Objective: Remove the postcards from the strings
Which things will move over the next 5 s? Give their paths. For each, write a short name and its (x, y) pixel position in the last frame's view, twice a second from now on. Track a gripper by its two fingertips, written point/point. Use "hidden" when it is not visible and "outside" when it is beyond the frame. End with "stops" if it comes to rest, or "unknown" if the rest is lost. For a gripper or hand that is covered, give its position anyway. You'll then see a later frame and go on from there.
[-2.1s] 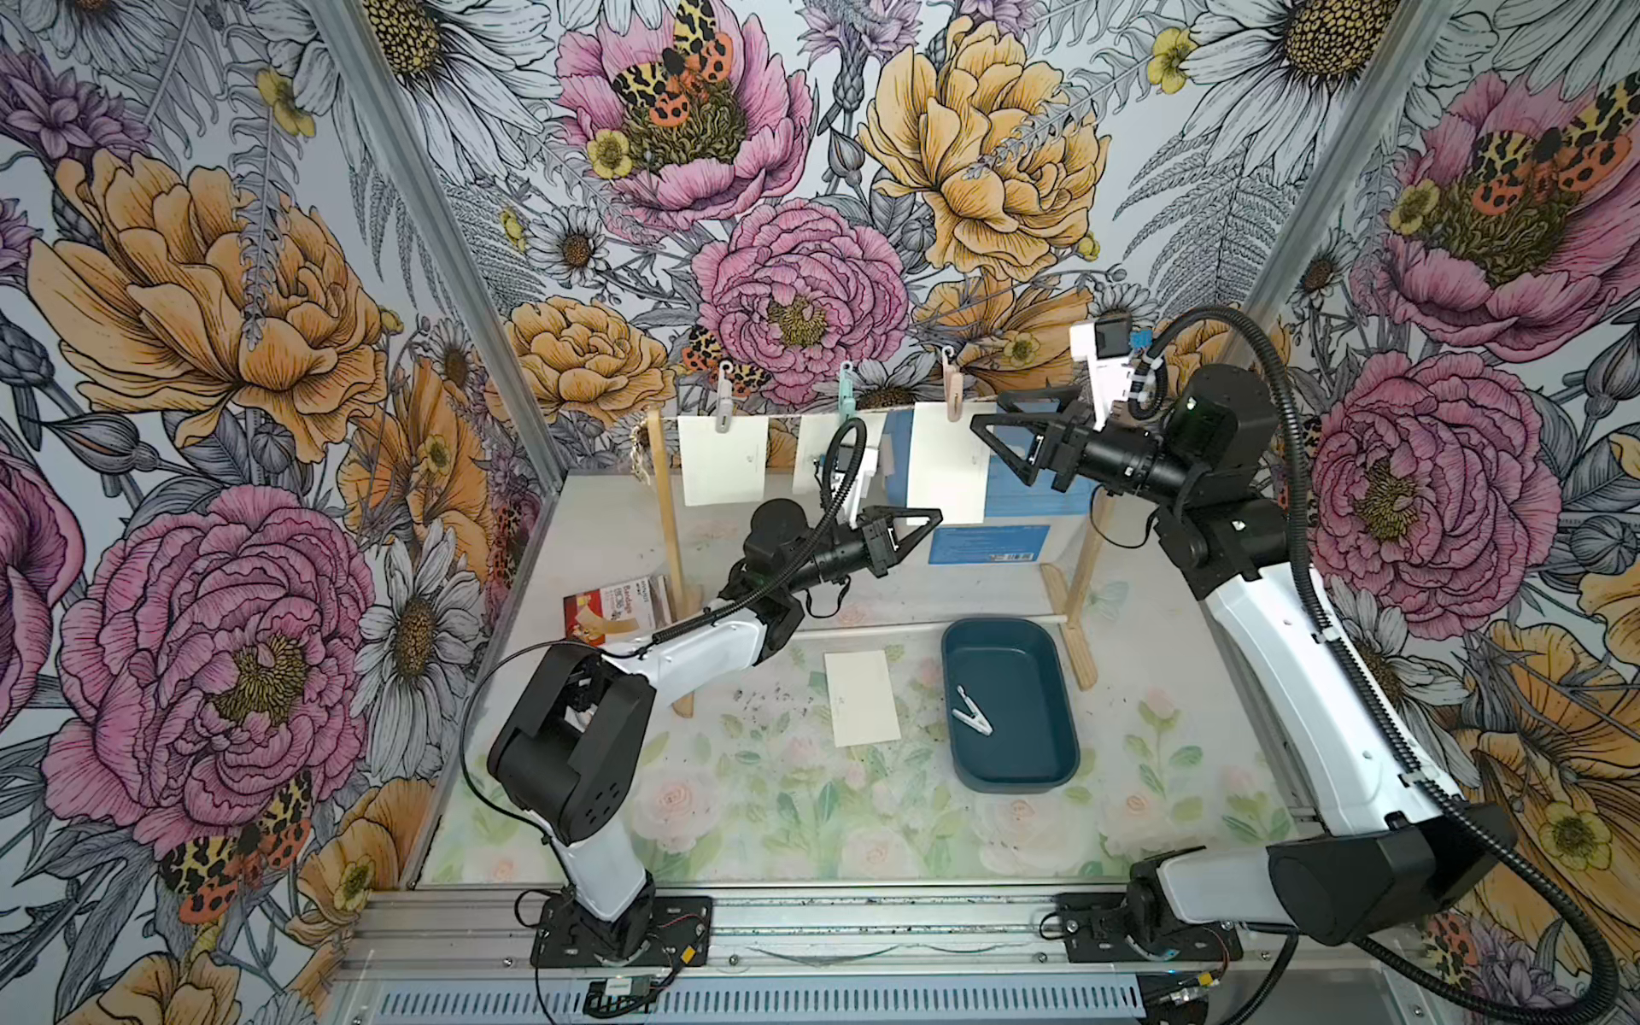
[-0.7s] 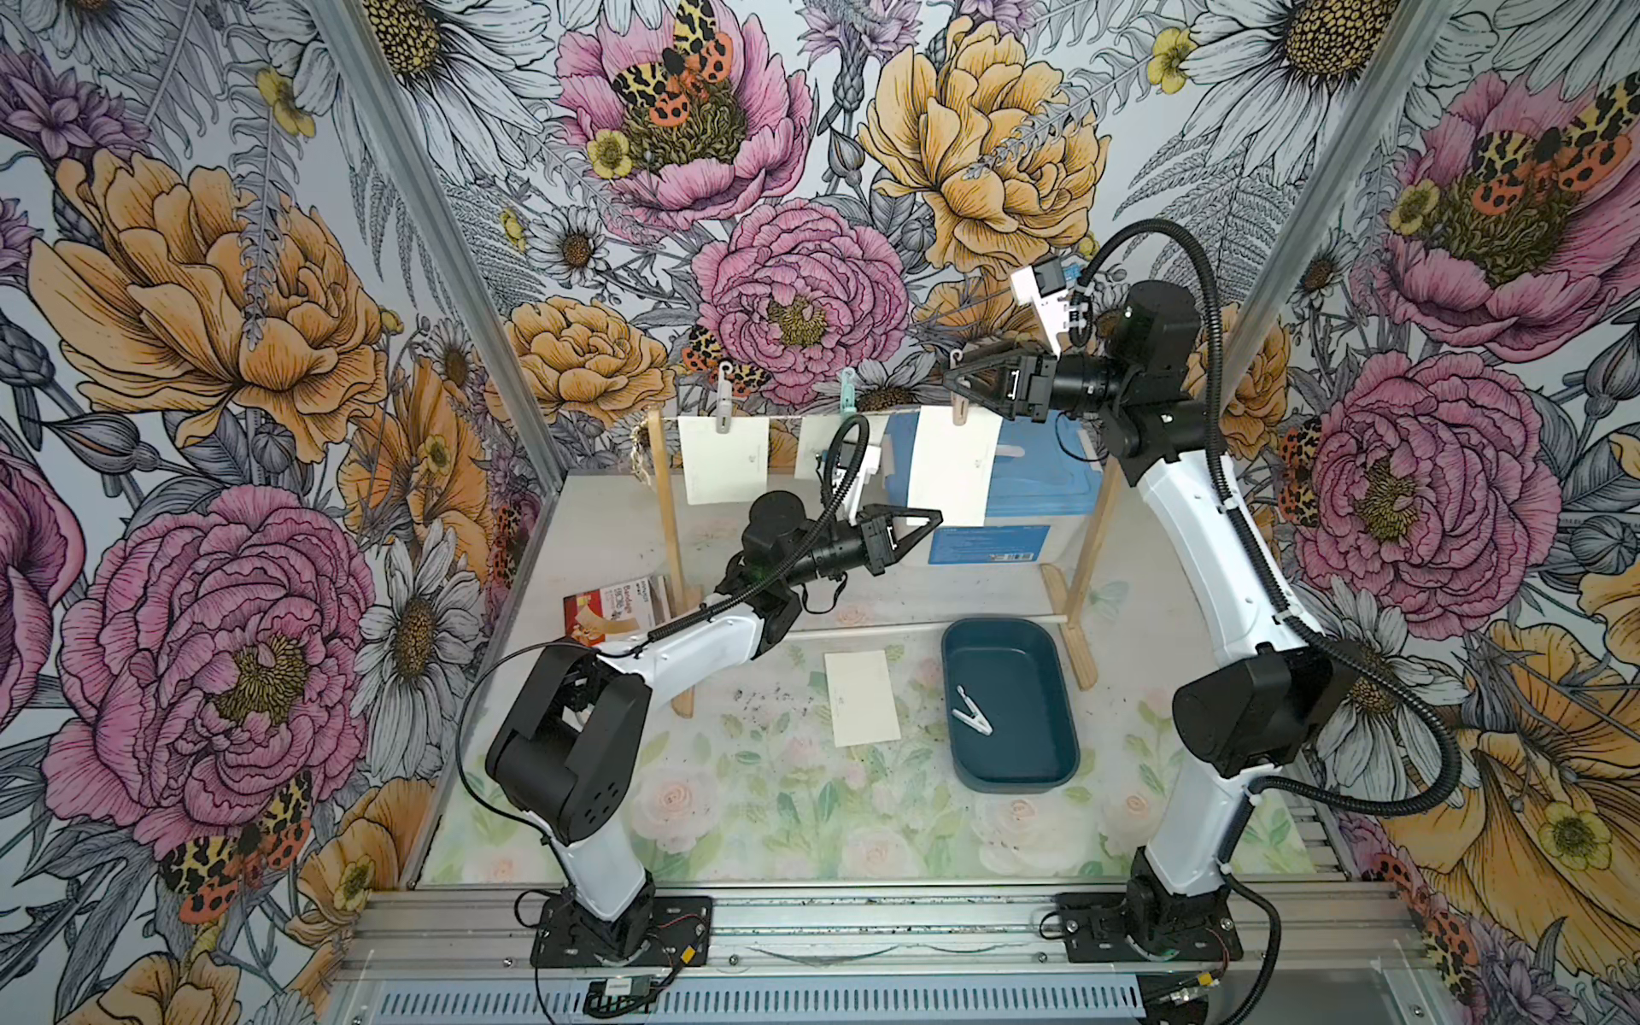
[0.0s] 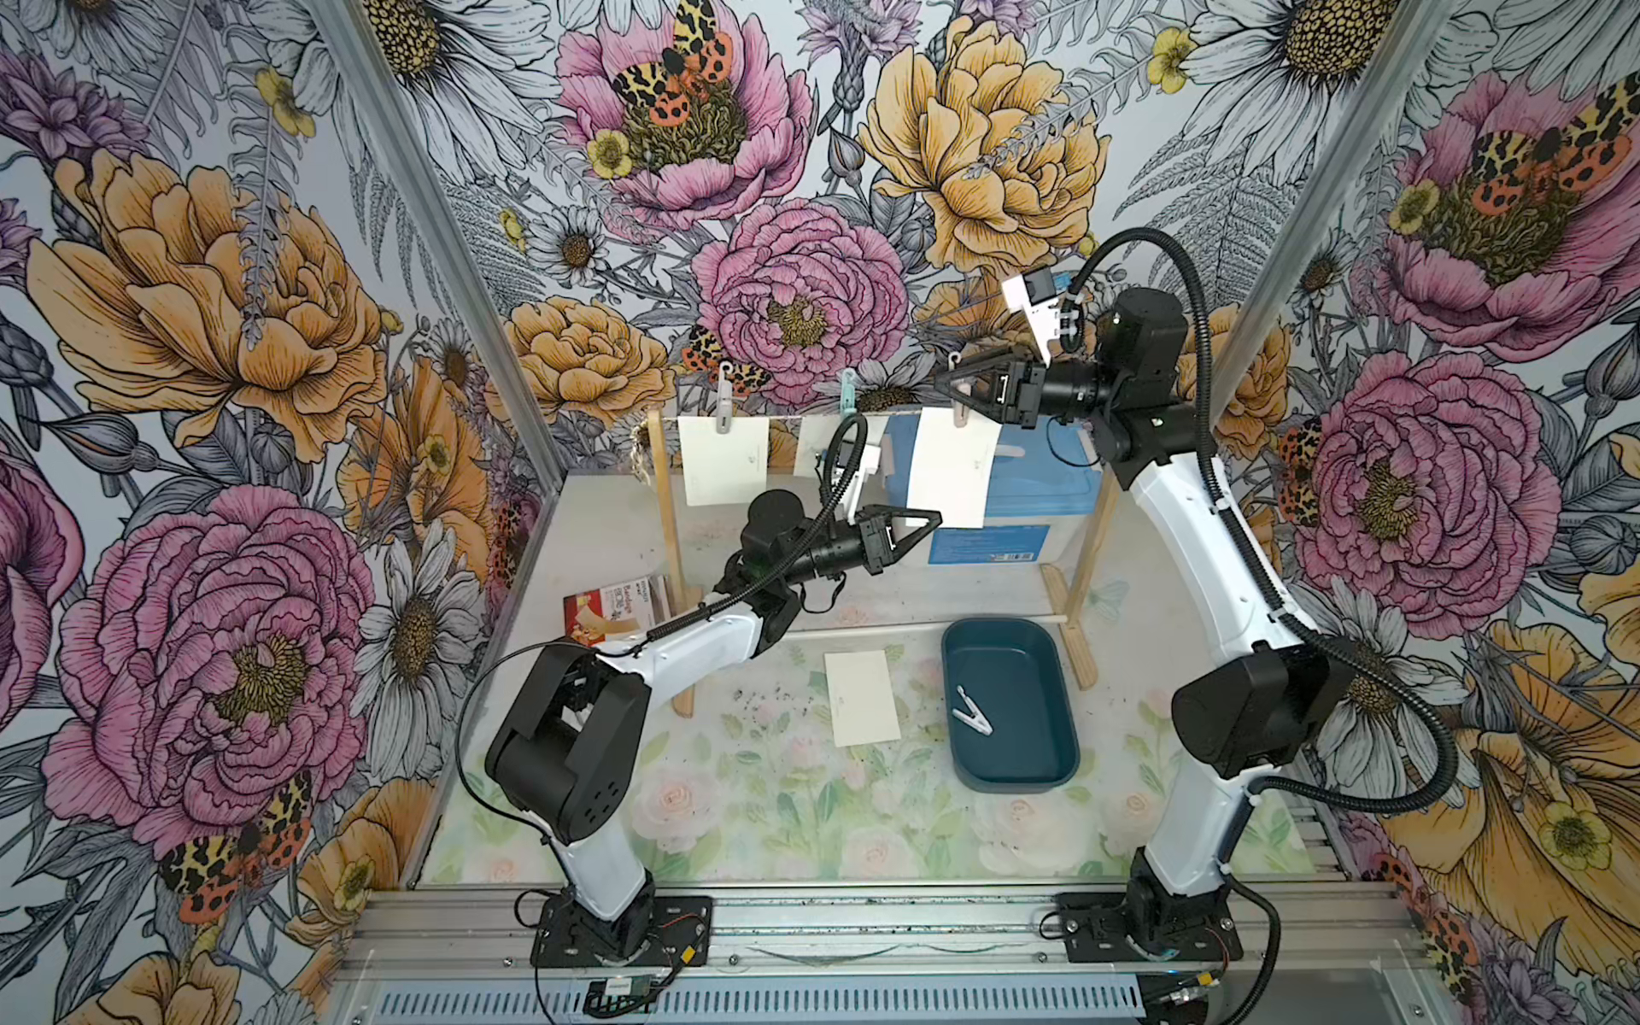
cream postcard: (953, 466) (953, 462) (949, 496) (931, 545) (890, 610) (841, 664) (819, 683) (813, 697) stops
pink clothespin: (961, 395) (961, 390) (967, 382) (991, 396) (1022, 481) (1020, 596) (1010, 640) (1000, 673) (986, 697) stops
robot's left gripper: (940, 517)/(940, 518) (941, 514)/(941, 514) (938, 550)/(938, 550) (924, 597)/(925, 597) (888, 661)/(888, 661) (835, 712)/(835, 712) (805, 734)/(819, 728) (769, 734)/(797, 722) (768, 714)/(799, 704) (788, 670)/(822, 664) (798, 614)/(836, 612)
robot's right gripper: (936, 382)/(936, 375) (936, 371)/(938, 367) (941, 352)/(945, 349) (969, 346)/(974, 342) (1008, 453)/(1014, 449) (1002, 568)/(1008, 565) (988, 613)/(994, 611) (982, 647)/(988, 646) (972, 668)/(981, 668) (974, 658)/(1005, 657) (962, 616)/(994, 609)

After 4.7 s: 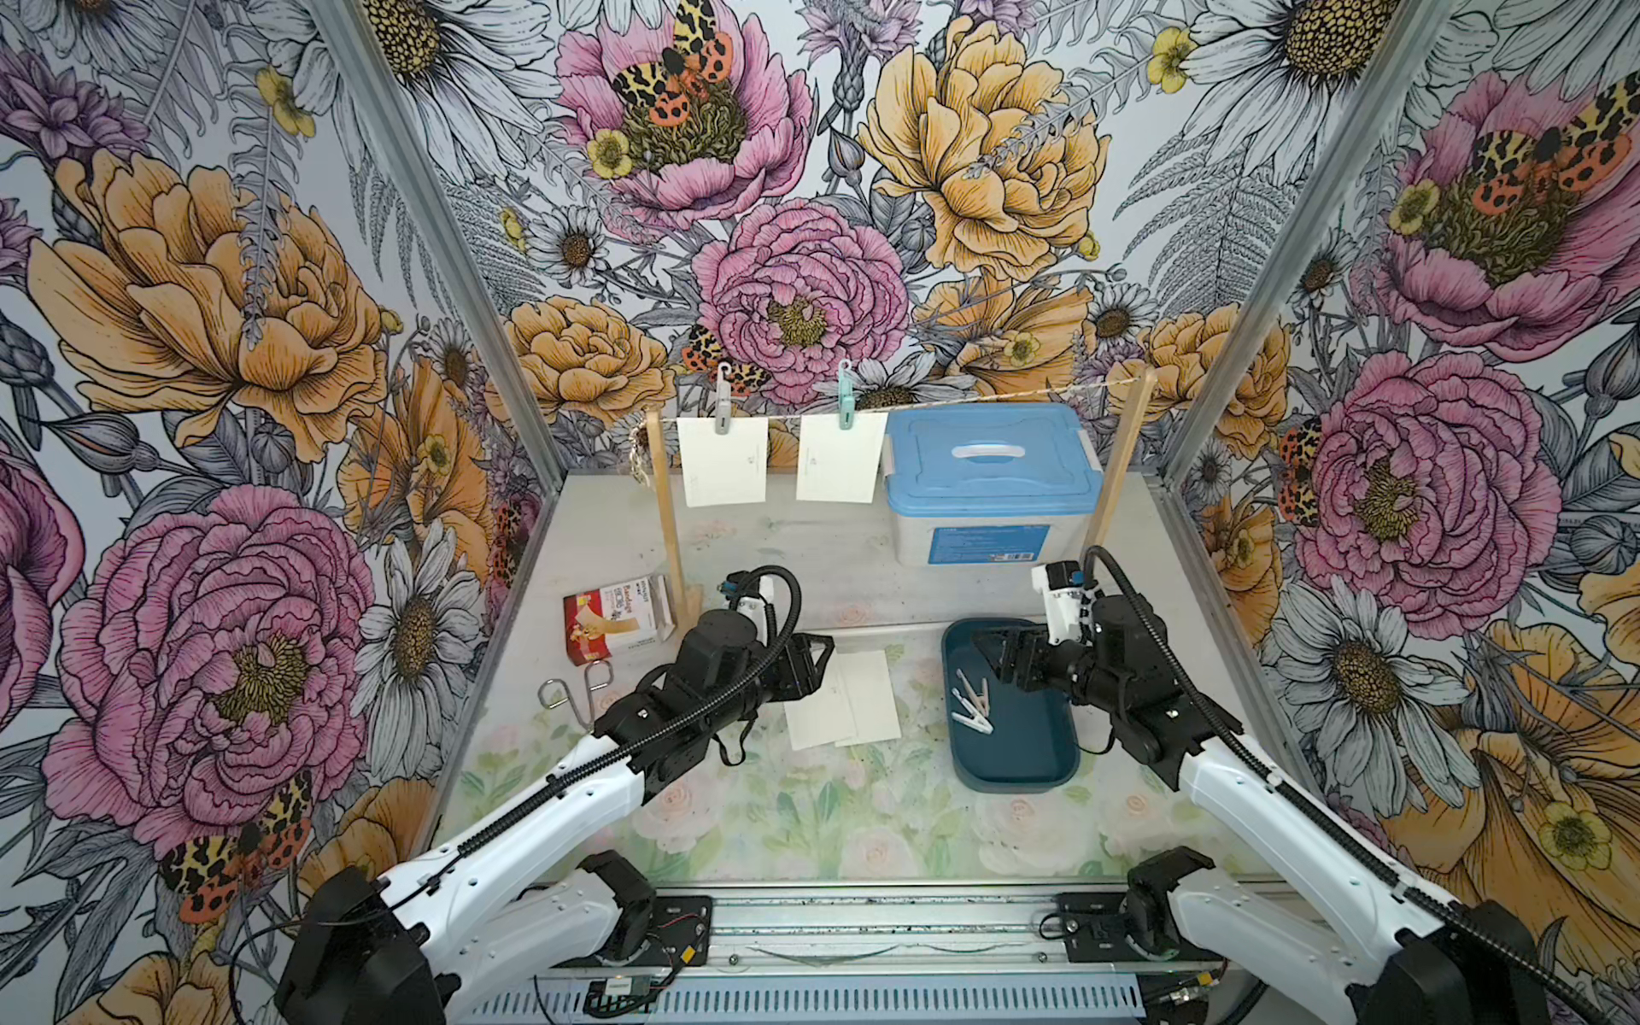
cream postcard: (840, 459) (840, 459) (840, 459) (848, 463) (859, 469) (859, 469) (855, 469) (866, 466) stops
green clothespin: (846, 397) (846, 397) (846, 397) (843, 397) (840, 397) (842, 395) (852, 394) (874, 389) (884, 405) stops
robot's left gripper: (797, 648)/(832, 643) (783, 570)/(824, 567) (784, 496)/(831, 495) (809, 491)/(843, 494) (853, 514)/(869, 520) stops
robot's right gripper: (972, 635)/(1007, 632) (950, 607)/(979, 593) (931, 615)/(957, 596) (929, 618)/(955, 596) (922, 611)/(948, 590) (915, 558)/(942, 534) (890, 442)/(915, 412) (883, 392)/(905, 368) (863, 385)/(880, 363) (857, 396)/(865, 377) (854, 402)/(856, 390)

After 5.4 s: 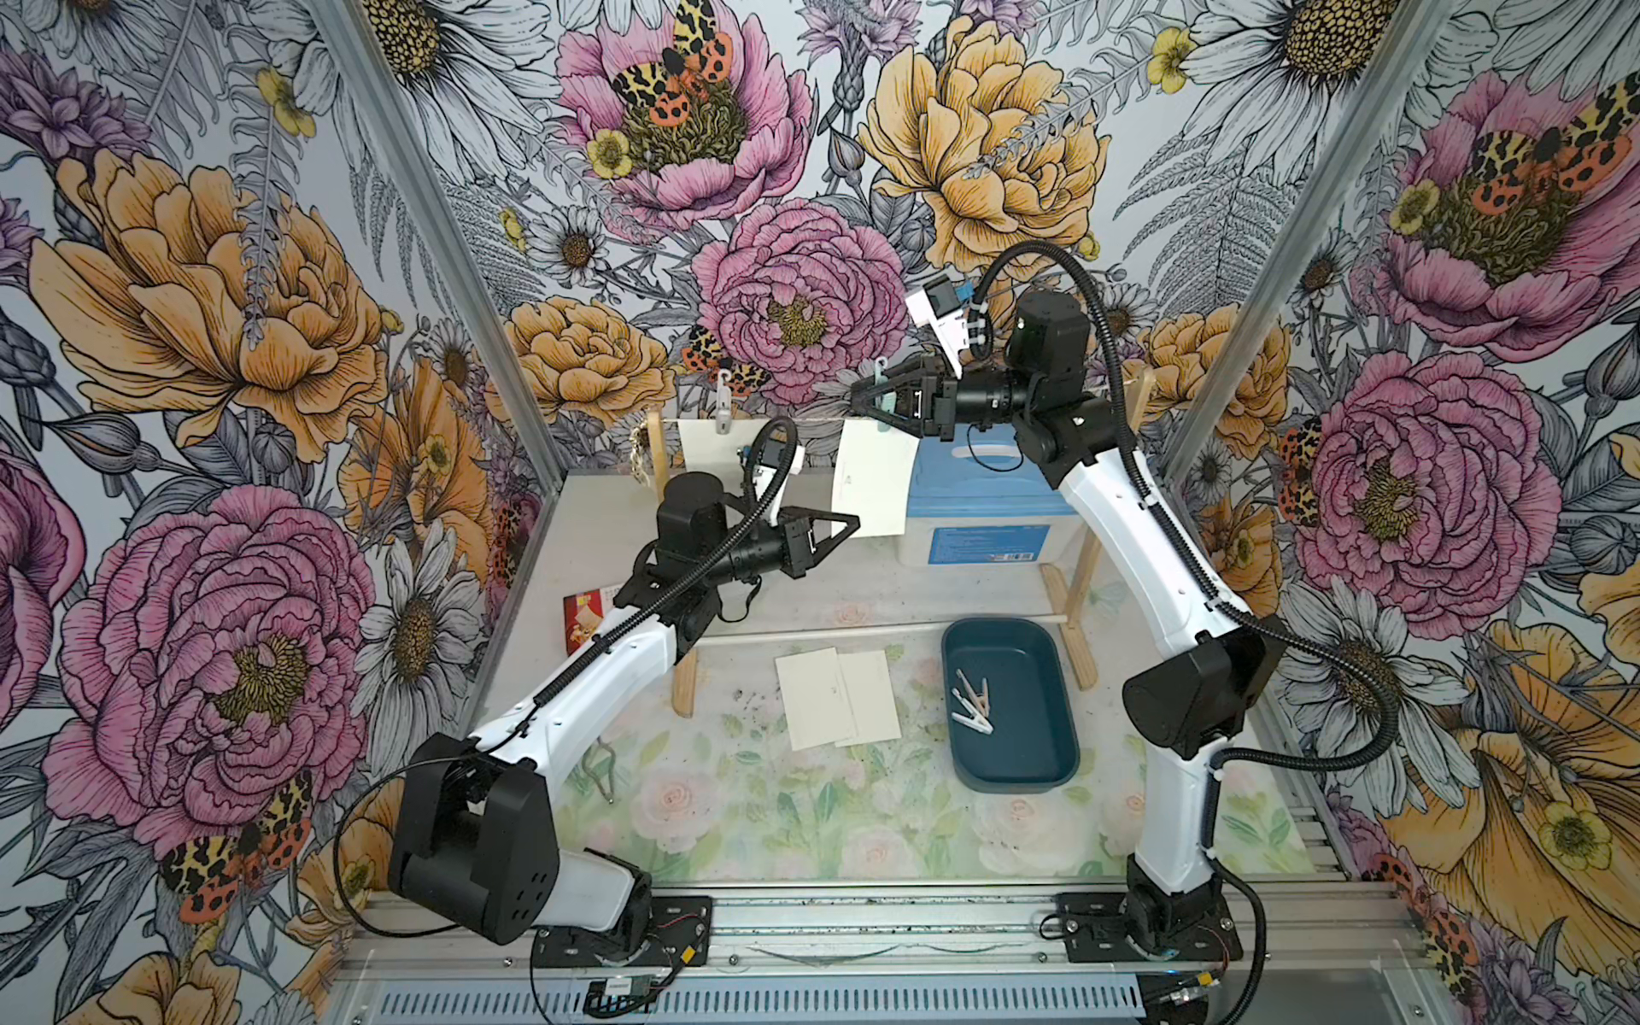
cream postcard: (874, 477) (876, 477) (871, 479) (867, 495) (873, 530) (878, 555) (866, 592) (869, 661) (871, 697) stops
green clothespin: (884, 405) (884, 407) (884, 405) (887, 407) (900, 393) (915, 381) (948, 377) (994, 454) (1007, 541) (1001, 623) (996, 683)
robot's left gripper: (857, 522)/(858, 522) (858, 522)/(859, 522) (858, 527)/(858, 527) (856, 543)/(856, 543) (862, 575)/(863, 575) (868, 599)/(869, 600) (858, 635)/(858, 635) (859, 700)/(859, 700) (834, 718)/(851, 715) (794, 702)/(817, 698) (786, 688)/(811, 685)
robot's right gripper: (852, 402)/(852, 392) (849, 400)/(850, 394) (851, 395)/(852, 388) (854, 396)/(855, 390) (867, 375)/(870, 369) (886, 360)/(893, 355) (923, 349)/(932, 342) (967, 428)/(977, 421) (979, 511)/(989, 504) (978, 608)/(988, 605) (975, 679)/(985, 679)

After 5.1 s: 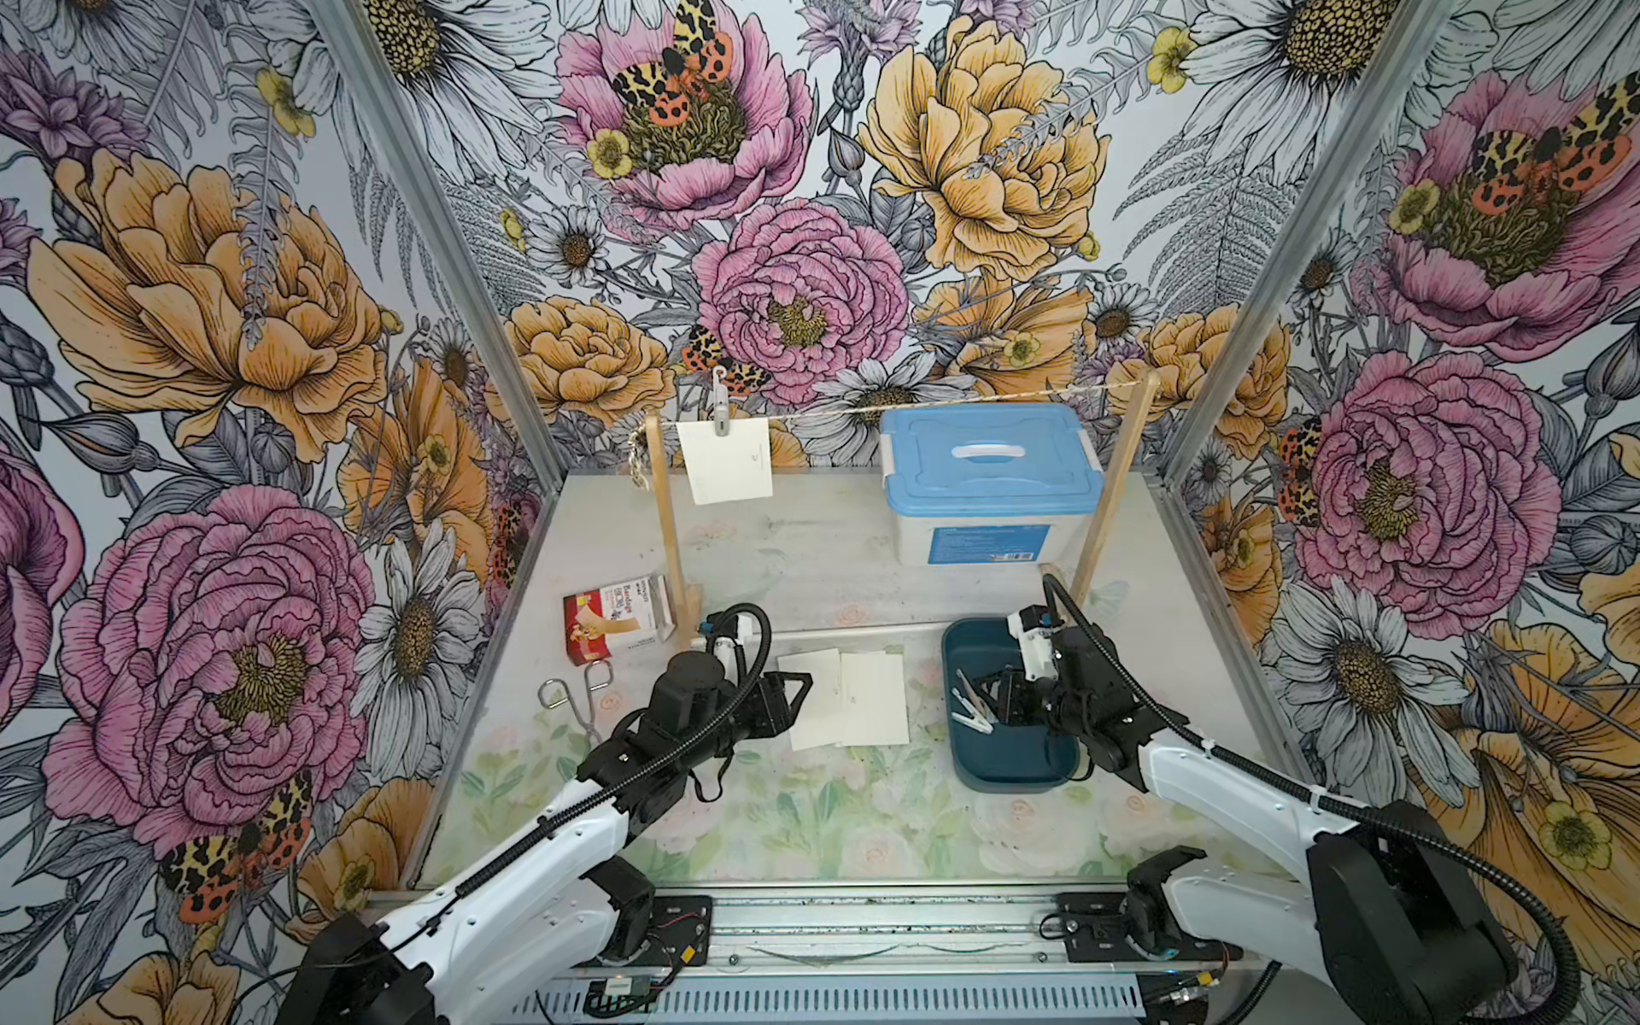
grey clothespin: (720, 405) (720, 405) (720, 405) (720, 405) (720, 398) (717, 387) (718, 387) (721, 405) (741, 401) (758, 397) (758, 395)
robot's left gripper: (783, 684)/(809, 680) (768, 663)/(799, 658) (742, 610)/(781, 604) (721, 544)/(760, 538) (723, 500)/(753, 500) (733, 516)/(744, 519) (733, 524)/(739, 527) (737, 525)/(738, 525) (735, 507)/(735, 507) (750, 514)/(751, 514) (752, 514)/(752, 514)
robot's right gripper: (975, 683)/(987, 684) (970, 656)/(1001, 657) (945, 638)/(977, 630) (919, 644)/(946, 630) (914, 643)/(938, 626) (909, 643)/(933, 627) (901, 638)/(925, 620) (895, 622)/(919, 602) (868, 562)/(888, 534) (829, 467)/(849, 435) (767, 383)/(793, 354)

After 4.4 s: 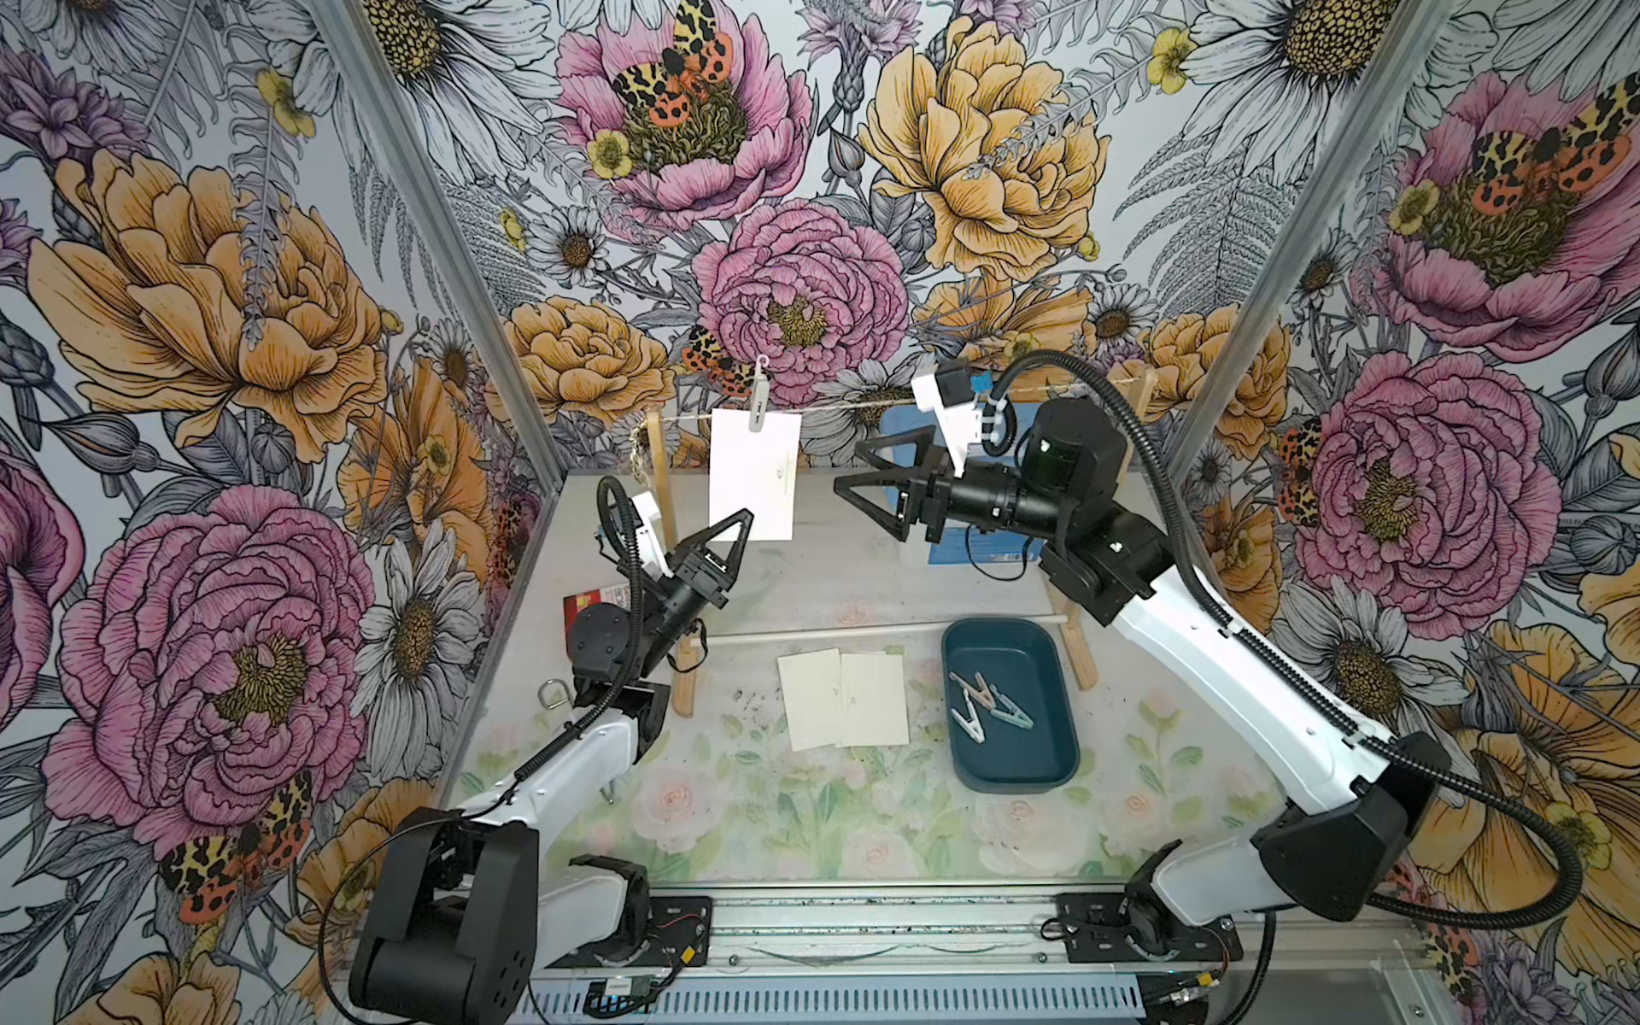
cream postcard: (753, 477) (753, 474) (756, 474) (756, 477) (758, 484) (762, 519) (792, 566) (819, 609) (835, 647) (842, 682) (836, 702)
grey clothespin: (758, 397) (758, 395) (758, 395) (761, 403) (762, 406) (777, 403) (823, 427) (880, 486) (927, 560) (962, 630) (986, 662)
robot's left gripper: (750, 514)/(750, 514) (752, 514)/(752, 514) (753, 513)/(753, 514) (755, 514)/(755, 514) (755, 518)/(755, 518) (759, 559)/(760, 559) (780, 604)/(780, 604) (811, 648)/(812, 648) (829, 681)/(830, 681) (823, 702)/(837, 701) (789, 693)/(830, 689)
robot's right gripper: (836, 483)/(855, 451) (774, 391)/(800, 360) (742, 391)/(763, 369) (742, 400)/(748, 389) (744, 393)/(748, 387) (759, 378)/(764, 372) (804, 396)/(811, 390) (868, 463)/(875, 456) (913, 529)/(920, 524) (951, 603)/(959, 600) (978, 637)/(987, 637)

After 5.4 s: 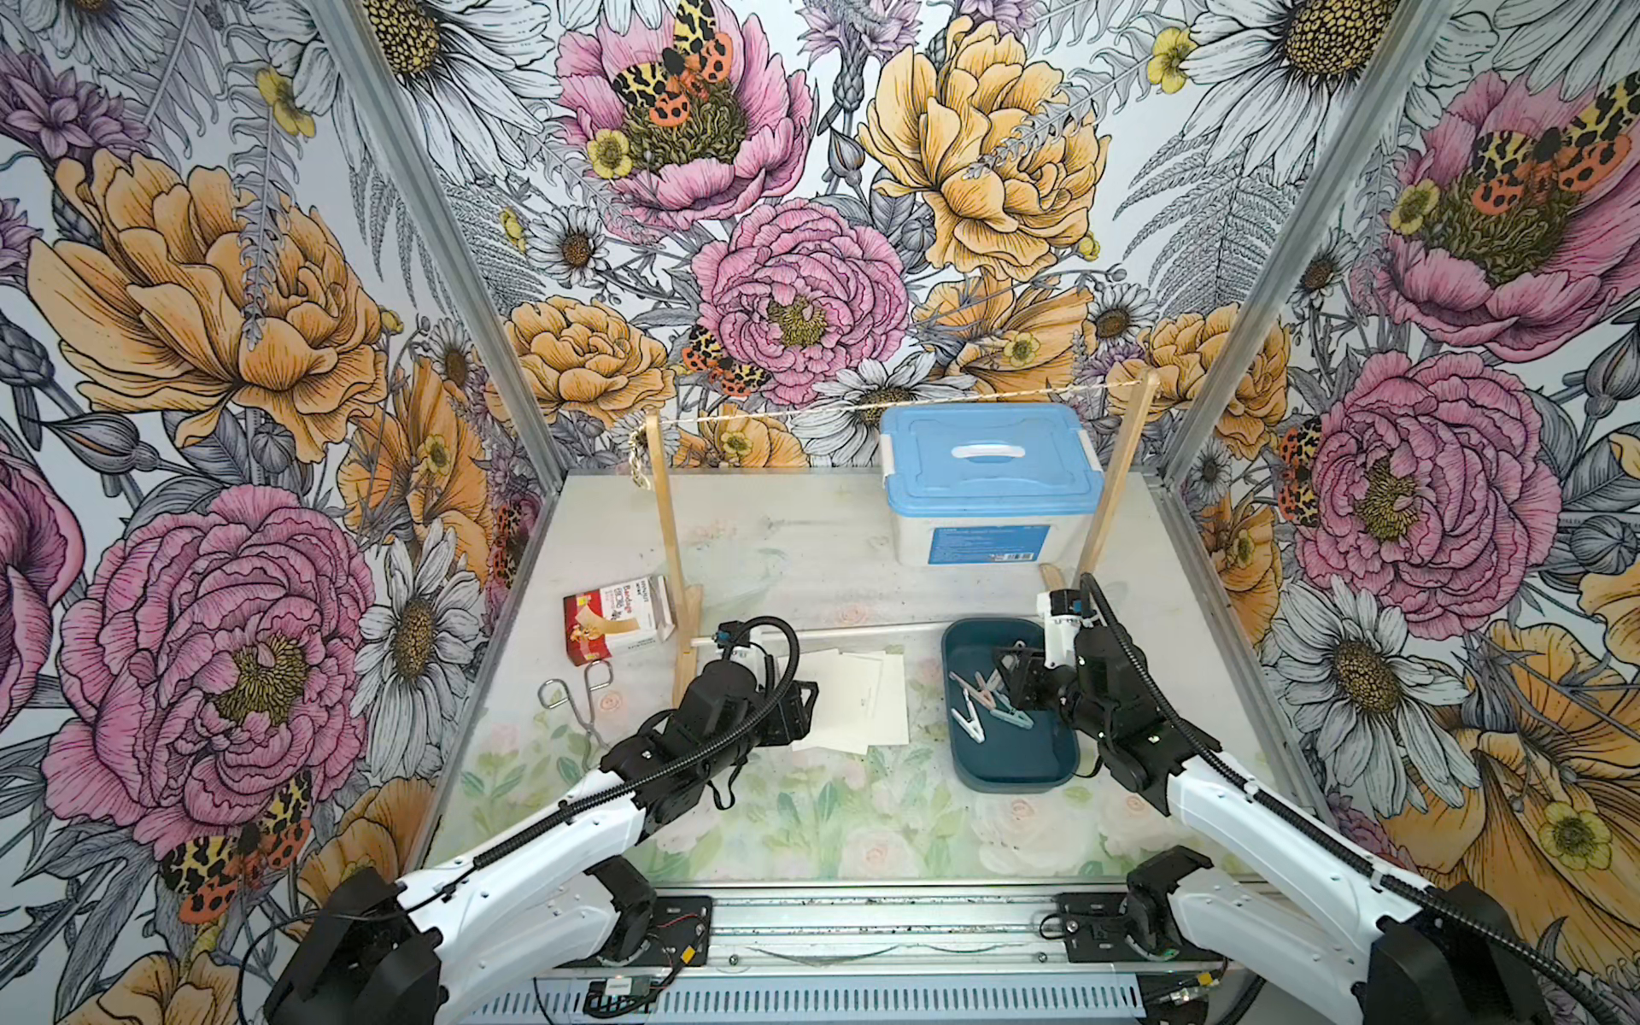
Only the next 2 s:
grey clothespin: (997, 682) (982, 703) stops
robot's left gripper: (773, 693)/(816, 689) (770, 688)/(816, 684) (696, 662)/(760, 649) (609, 632)/(680, 615) (598, 620)/(663, 604)
robot's right gripper: (993, 653)/(1003, 654) (978, 660)/(1018, 663) (1015, 632)/(1075, 640) (1095, 611)/(1168, 630) (1098, 611)/(1168, 629)

